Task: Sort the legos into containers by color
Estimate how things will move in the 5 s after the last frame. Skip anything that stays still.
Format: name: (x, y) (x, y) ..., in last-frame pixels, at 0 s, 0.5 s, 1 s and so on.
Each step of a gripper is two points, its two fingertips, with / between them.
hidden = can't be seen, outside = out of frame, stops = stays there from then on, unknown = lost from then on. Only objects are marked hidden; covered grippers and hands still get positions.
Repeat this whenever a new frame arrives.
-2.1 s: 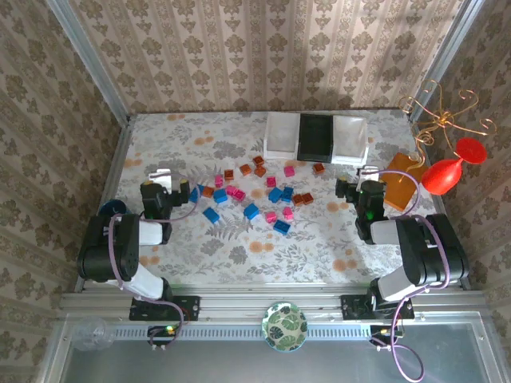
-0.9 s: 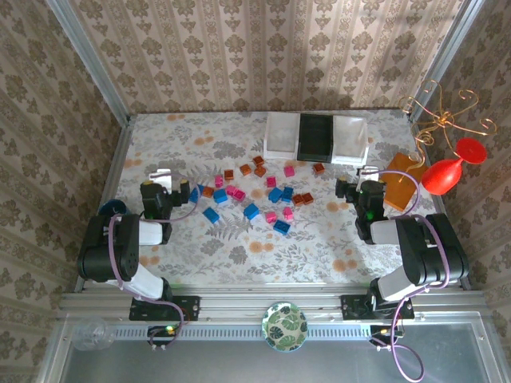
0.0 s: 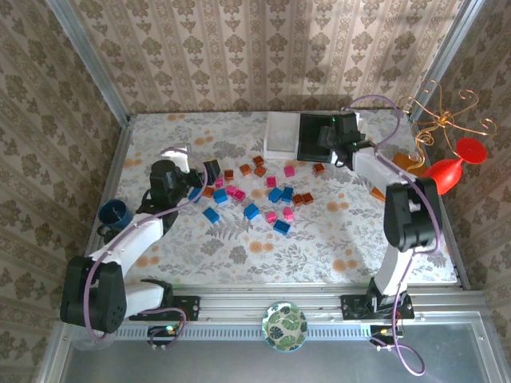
white and black three-bin container: (315, 138) (315, 138) (287, 135) (278, 138) stops
orange lego brick: (319, 168) (319, 168) (319, 168) (319, 169) (319, 170) hidden hidden hidden hidden (305, 135) (306, 134)
orange lego brick: (259, 160) (259, 160) (255, 164) (255, 168) stops
robot's left gripper: (188, 160)/(214, 160) (193, 167)/(219, 167) (191, 179)/(216, 179) (190, 183)/(215, 183) (197, 187)/(222, 187) (207, 186)/(232, 188) (206, 183)/(232, 186) (221, 181)/(245, 186) (230, 172)/(253, 178) (231, 172)/(254, 178) (233, 186)/(254, 195)
robot's right gripper: (329, 134)/(353, 139) (320, 137)/(334, 140) (290, 136)/(299, 137) (290, 147)/(298, 147) (292, 141)/(310, 140) (312, 171)/(332, 173) (315, 168)/(328, 170) (315, 168)/(324, 169) (313, 157)/(320, 159) (305, 123)/(317, 126) (301, 175)/(319, 176)

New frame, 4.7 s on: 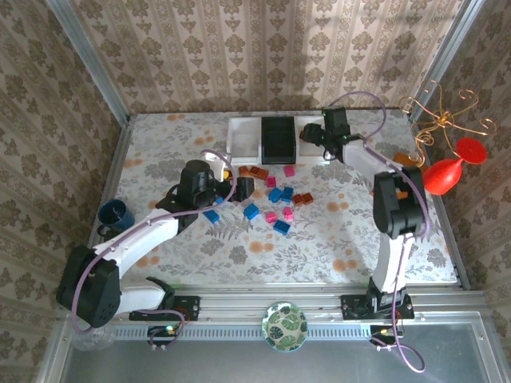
orange lego brick: (307, 198) hidden hidden hidden hidden (303, 139) stops
orange lego brick: (298, 199) (297, 196) (297, 193) (296, 191) (296, 191) (296, 191) hidden hidden hidden hidden (309, 141)
robot's left gripper: (229, 174)/(253, 179) (243, 191)/(262, 203) (243, 191)/(263, 203) (241, 188)/(261, 200) (257, 179)/(275, 190) (246, 176)/(268, 186) (217, 191)/(240, 196) (236, 195)/(256, 204) (234, 193)/(254, 202) (231, 190)/(253, 198) (224, 189)/(248, 195)
robot's right gripper: (308, 132)/(323, 135) (303, 205)/(322, 203) (303, 204)/(319, 202) (306, 194)/(314, 193) (312, 144)/(320, 146) (308, 134)/(324, 138) (291, 193)/(309, 190) (292, 196)/(307, 193) (297, 187)/(305, 186) (313, 142)/(321, 144) (311, 135)/(327, 138)

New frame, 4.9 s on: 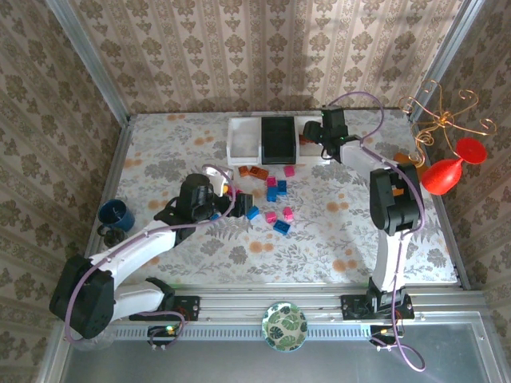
orange lego brick: (308, 140) (314, 145) (318, 148) stops
blue lego brick: (211, 215) hidden hidden hidden hidden hidden hidden hidden (249, 138) stops
robot's left gripper: (228, 188)/(251, 196) (199, 202)/(224, 202) (204, 217)/(226, 216) (206, 214)/(220, 214) (211, 207)/(224, 208) (217, 190)/(225, 190) (231, 139)/(239, 139) (235, 125)/(251, 125) (206, 183)/(226, 183) (213, 197)/(232, 196) (215, 193)/(227, 192)
robot's right gripper: (309, 128)/(324, 132) (290, 175)/(313, 174) (288, 186)/(312, 183) (289, 188)/(312, 185) (289, 189)/(312, 185) (289, 189)/(313, 185) (291, 185)/(314, 182) (288, 187)/(311, 184) (284, 195)/(307, 189) stops

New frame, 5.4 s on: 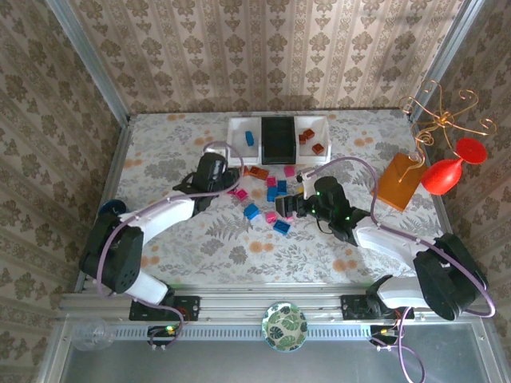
blue lego brick: hidden (196, 193) (196, 193) hidden hidden hidden (220, 149) hidden (240, 139) stops
robot's left gripper: (222, 172)/(234, 172) (237, 138)/(249, 138) (231, 136)/(250, 137) (176, 191)/(198, 189) (187, 197)/(202, 195) (189, 193)/(197, 192) (224, 142)/(232, 142) (228, 130)/(244, 132) (205, 181)/(225, 183) (190, 197)/(211, 197) (188, 195)/(209, 194)
robot's right gripper: (277, 199)/(298, 191) (275, 183)/(299, 172) (271, 167)/(296, 157) (267, 186)/(290, 173) (267, 187)/(290, 174) (268, 189)/(291, 175) (269, 189)/(292, 176) (273, 189)/(297, 176) (255, 199)/(276, 185) (245, 218)/(262, 204) (243, 210)/(252, 203)

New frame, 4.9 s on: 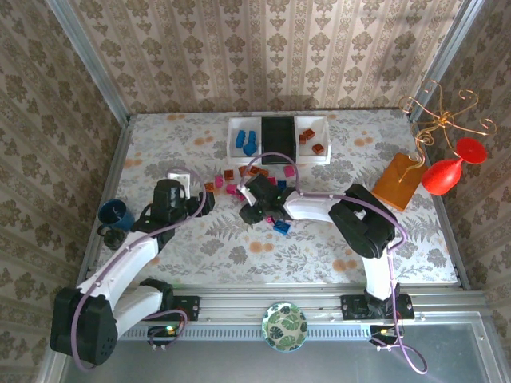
pink lego brick: (219, 181) (219, 181) (219, 181) (219, 181) hidden hidden hidden (280, 147) stops
robot's left gripper: (189, 195)/(210, 194) (189, 195)/(210, 193) (193, 195)/(213, 193) (201, 187)/(218, 185) (212, 177)/(224, 176) (215, 178)/(223, 177) (235, 154)/(242, 155) (269, 128)/(278, 129) (252, 139)/(270, 143) (230, 170)/(250, 173) (227, 171)/(247, 174)
robot's right gripper: (245, 214)/(253, 207) (238, 153)/(248, 149) (236, 131)/(252, 127) (263, 167)/(282, 160) (275, 190)/(294, 183) (274, 188)/(294, 180) (288, 185)/(310, 179) (299, 178)/(323, 173) (295, 186)/(318, 182) (285, 172)/(301, 171) (284, 173)/(296, 172)

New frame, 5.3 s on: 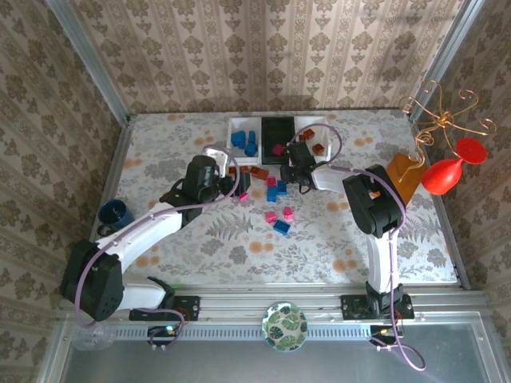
robot's left gripper: (226, 171)/(247, 174) (223, 170)/(243, 172) (216, 178)/(238, 180) (216, 192)/(235, 194) (221, 183)/(236, 183) (222, 183)/(237, 183) (225, 186)/(235, 186) (250, 158)/(258, 160) (267, 133)/(280, 136) (243, 145)/(262, 150) (225, 173)/(245, 177)
robot's right gripper: (286, 172)/(293, 171) (283, 159)/(290, 158) (272, 131)/(285, 131) (285, 155)/(303, 153) (292, 173)/(310, 171) (292, 175)/(311, 173) (292, 174)/(311, 173) (298, 176)/(317, 174) (300, 184)/(320, 183) (285, 213)/(301, 209) (286, 213)/(294, 211)

